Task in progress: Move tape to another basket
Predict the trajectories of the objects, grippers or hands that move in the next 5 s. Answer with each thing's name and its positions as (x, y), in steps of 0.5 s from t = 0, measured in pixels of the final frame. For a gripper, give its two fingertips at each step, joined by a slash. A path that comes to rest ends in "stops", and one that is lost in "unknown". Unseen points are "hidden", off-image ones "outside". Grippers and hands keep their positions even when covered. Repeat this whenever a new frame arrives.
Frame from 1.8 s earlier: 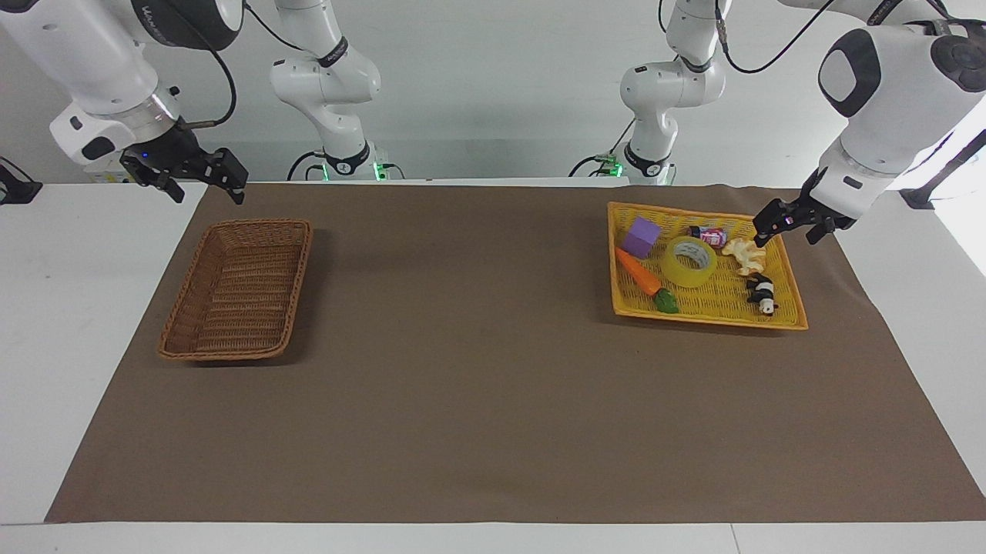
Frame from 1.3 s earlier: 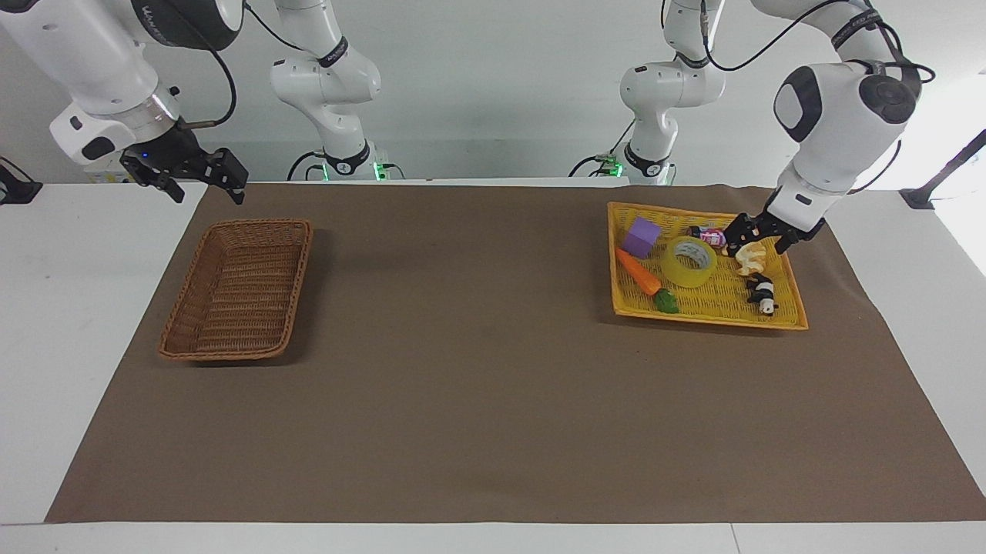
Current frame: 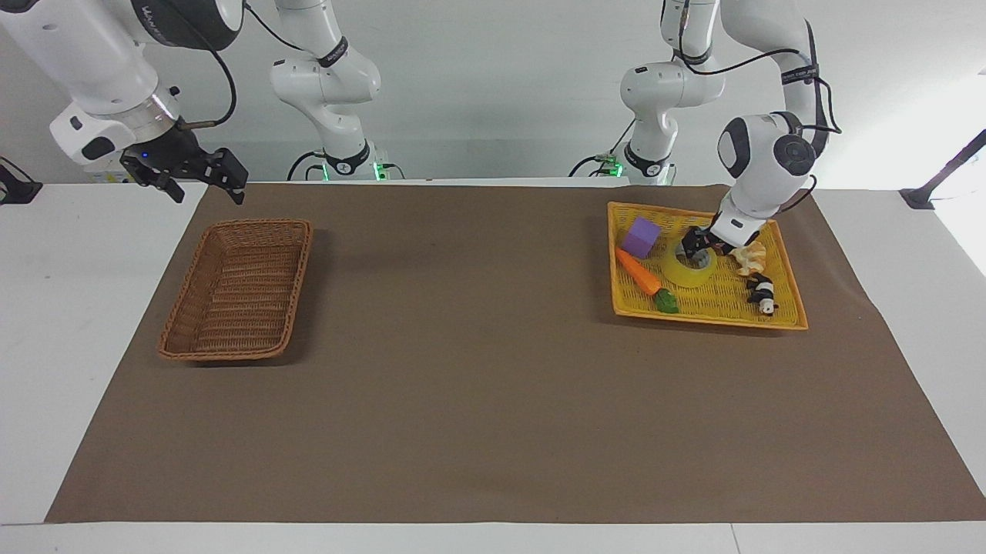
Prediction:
yellow tape roll: (689, 262) (689, 262) (689, 262) (687, 256) (707, 252) (627, 244) (571, 234) (557, 229) stops
robot's left gripper: (689, 257)/(723, 253) (687, 257)/(717, 254) (687, 258)/(713, 255) (697, 259)/(705, 258) (729, 256)/(739, 254) (629, 253)/(638, 252) (571, 237)/(580, 237) stops
robot's right gripper: (183, 198)/(238, 200) (183, 198)/(238, 200) (183, 198)/(238, 200) (184, 198)/(239, 200) (191, 201)/(247, 197) (264, 204)/(307, 184) (329, 196)/(356, 165) (427, 218)/(444, 181) (494, 236)/(518, 199) (510, 243)/(535, 209) (520, 236)/(546, 204)

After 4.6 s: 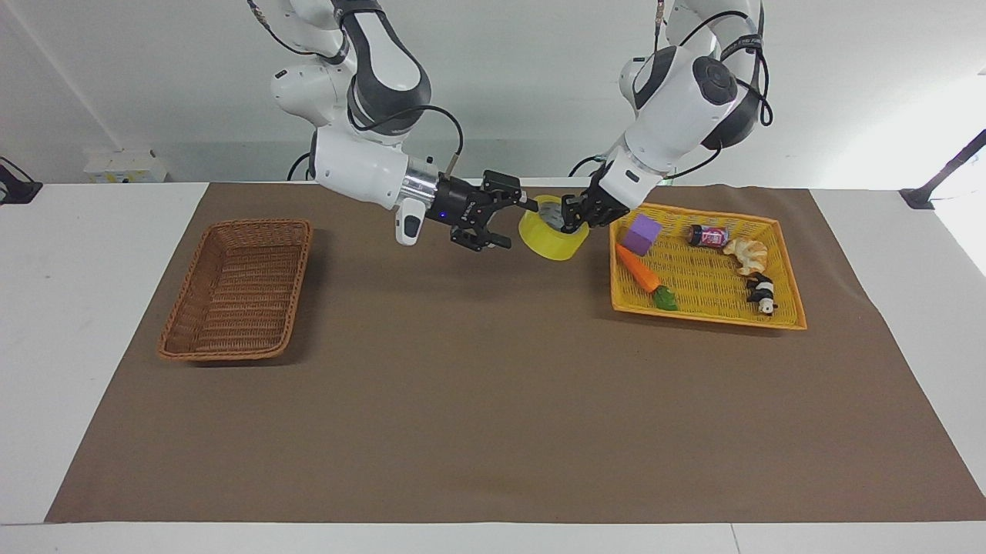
yellow tape roll: (553, 228) (553, 228) (555, 228) (559, 229) (558, 231) (508, 246) (376, 256) (277, 263) (248, 266) (255, 266) (261, 267)
robot's left gripper: (565, 235)/(574, 235) (565, 235)/(574, 235) (566, 235)/(576, 235) (570, 235)/(579, 235) (567, 222)/(597, 222) (673, 212)/(714, 209) (781, 221)/(824, 212) (782, 222)/(826, 212) (787, 223)/(830, 213) (781, 223)/(826, 214) (772, 219)/(820, 212)
robot's right gripper: (513, 241)/(538, 208) (521, 235)/(547, 204) (528, 232)/(550, 206) (534, 232)/(549, 215) (537, 230)/(552, 213) (490, 249)/(506, 232) (351, 268)/(364, 253) (236, 263)/(244, 249) (227, 270)/(236, 256) (237, 269)/(246, 255) (243, 272)/(252, 258)

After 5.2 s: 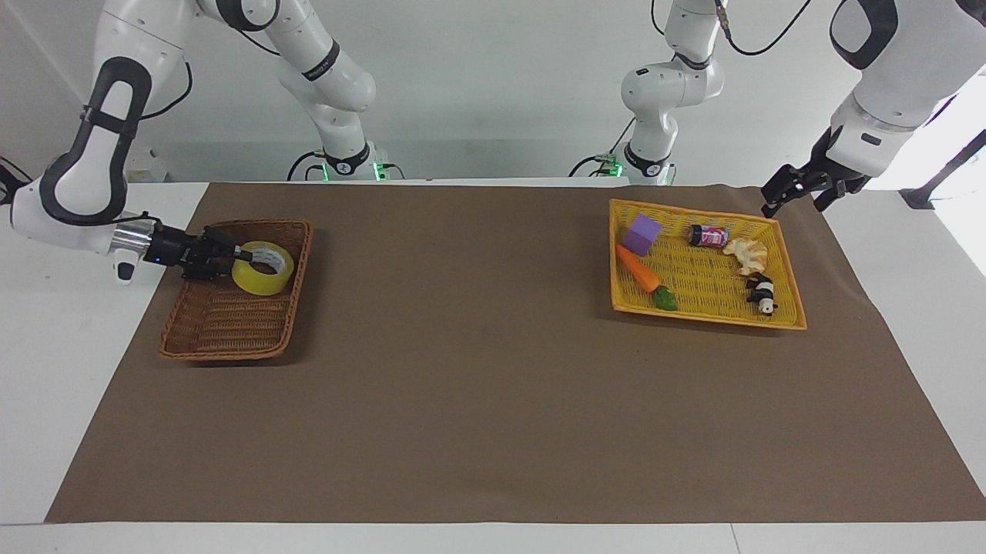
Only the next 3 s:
robot's right gripper: (243, 272)/(252, 258) (224, 285)/(244, 260) (212, 284)/(243, 257) (217, 253)/(262, 233) (177, 208)/(233, 199) (174, 201)/(231, 197) (175, 199)/(233, 195)

